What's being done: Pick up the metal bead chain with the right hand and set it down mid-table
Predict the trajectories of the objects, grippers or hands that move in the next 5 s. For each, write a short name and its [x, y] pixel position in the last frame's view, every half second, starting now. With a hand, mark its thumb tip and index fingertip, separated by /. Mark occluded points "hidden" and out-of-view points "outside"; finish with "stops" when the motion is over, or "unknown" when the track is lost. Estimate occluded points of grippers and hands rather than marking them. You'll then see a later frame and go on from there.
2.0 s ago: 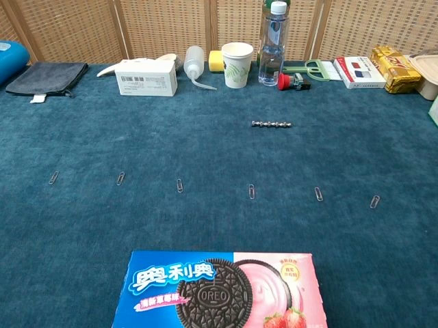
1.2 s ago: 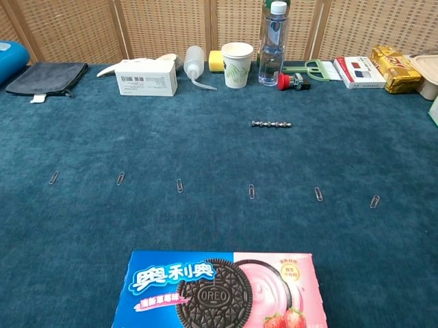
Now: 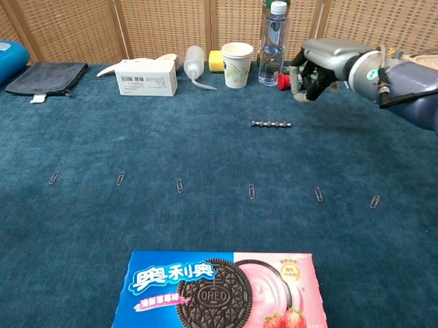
metal bead chain: [272, 124] [272, 124] [272, 124] [272, 124] [271, 124] [269, 124] [267, 124] [263, 122] [264, 106] [294, 99] [328, 132]
right robot hand: [296, 96]/[295, 92] [285, 115]/[283, 109] [284, 124]/[282, 118] [286, 126]/[284, 121] [286, 126]/[284, 121] [284, 126]/[283, 121] [282, 125]/[281, 121] [278, 124]/[278, 119] [280, 110]/[280, 104] [313, 101]/[313, 95] [349, 129]/[347, 123]

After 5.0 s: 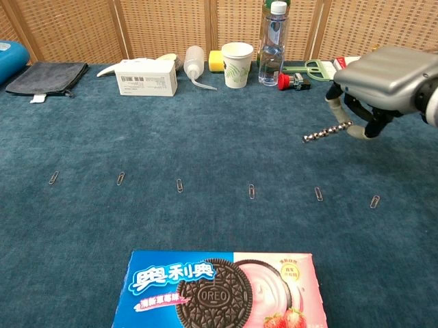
metal bead chain: [328, 132] [365, 159] [394, 172] [402, 183] [394, 174] [356, 170] [333, 178] [337, 182] [315, 175] [282, 179] [270, 182]
silver paper clip: [375, 202] [375, 202] [375, 202] [374, 200] [367, 189] [330, 185] [309, 194] [314, 199] [291, 190] [258, 193] [247, 197]
silver paper clip: [318, 194] [318, 194] [318, 194] [318, 194] [318, 194] [318, 194] [318, 194] [322, 192] [299, 183] [266, 185] [255, 189]
right robot hand: [349, 129]/[347, 123] [387, 157]/[385, 150] [418, 168]/[415, 162] [424, 179]/[422, 173] [417, 170]/[415, 164] [379, 166]/[376, 160] [354, 173]/[351, 167] [357, 178]/[354, 172] [335, 172]/[332, 166] [301, 175]/[299, 169] [289, 178]/[287, 172]

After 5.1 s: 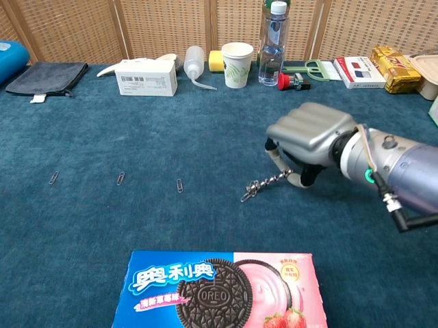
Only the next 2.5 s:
metal bead chain: [270, 181] [292, 112] [305, 105] [293, 116] [292, 121] [292, 121]
silver paper clip: [247, 196] [266, 122] [281, 111] [274, 117] stops
silver paper clip: [255, 188] [274, 116] [288, 107] [280, 115] stops
silver paper clip: [252, 189] [271, 118] [285, 108] [278, 117] stops
right robot hand: [289, 177]/[287, 172] [312, 114]/[311, 108] [323, 107]/[322, 101] [313, 104]/[313, 88] [357, 88]/[352, 47] [416, 81]/[408, 31]

